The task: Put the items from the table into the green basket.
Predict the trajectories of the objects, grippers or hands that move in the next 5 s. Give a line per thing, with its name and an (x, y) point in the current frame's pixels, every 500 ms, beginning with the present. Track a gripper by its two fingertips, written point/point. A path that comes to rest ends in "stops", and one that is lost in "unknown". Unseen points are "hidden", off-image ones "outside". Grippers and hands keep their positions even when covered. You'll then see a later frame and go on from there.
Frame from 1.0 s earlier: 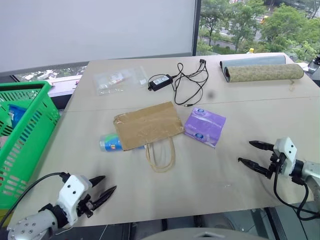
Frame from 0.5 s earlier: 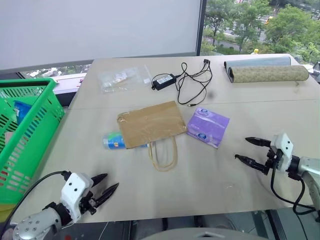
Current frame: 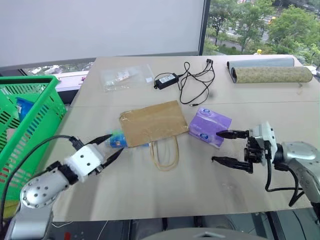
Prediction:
brown paper bag: (154, 126) (159, 122) (160, 113) (121, 77) (109, 80) (109, 99) (112, 103) (112, 102) (115, 103) (122, 103) (130, 101)
blue and green wrapped roll: (130, 139) (131, 136) (131, 134) (130, 139) (125, 140) (122, 141) (126, 139) (126, 138) (127, 140) hidden (2, 116)
purple tissue pack: (210, 127) (214, 125) (214, 125) (214, 125) (209, 124) (206, 123) (209, 124) (208, 124) (210, 126) (216, 127) (222, 130)
left gripper: (112, 134)/(123, 148) (135, 122)/(139, 136) (141, 125)/(140, 130) (107, 65)/(111, 67) (110, 71)/(116, 78) (116, 111)/(122, 128) (125, 132)/(128, 154) (129, 130)/(132, 147) (130, 134)/(132, 144) outside outside
right gripper: (216, 134)/(211, 158) (205, 119)/(199, 145) (206, 116)/(198, 143) (207, 100)/(195, 123) (208, 98)/(196, 118) (208, 110)/(197, 131) (204, 112)/(195, 136) (202, 112)/(193, 136) (196, 105)/(188, 129) (183, 84)/(177, 112) (176, 80)/(170, 110)

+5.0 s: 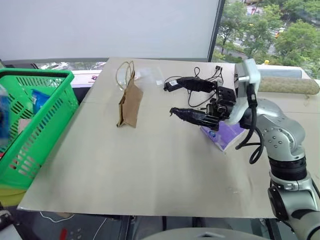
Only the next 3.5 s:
brown paper bag: (130, 101) (120, 105) (118, 106) (118, 106) (118, 106) (118, 106) (124, 104) (130, 101)
purple tissue pack: (222, 130) (213, 128) (203, 118) (188, 104) (174, 90) (133, 92) (72, 103) (10, 113)
left gripper: outside (97, 110)/(113, 125) (115, 113)/(129, 127) (131, 100)/(142, 112) (147, 88)/(155, 97) (115, 93)/(123, 101) (59, 107)/(66, 117) (2, 120)/(9, 132)
right gripper: (176, 80)/(170, 110) (207, 109)/(197, 130) (207, 112)/(200, 127) (196, 100)/(191, 110) (186, 88)/(183, 93) (184, 84)/(181, 93) (186, 82)/(183, 99) (188, 79)/(185, 104)

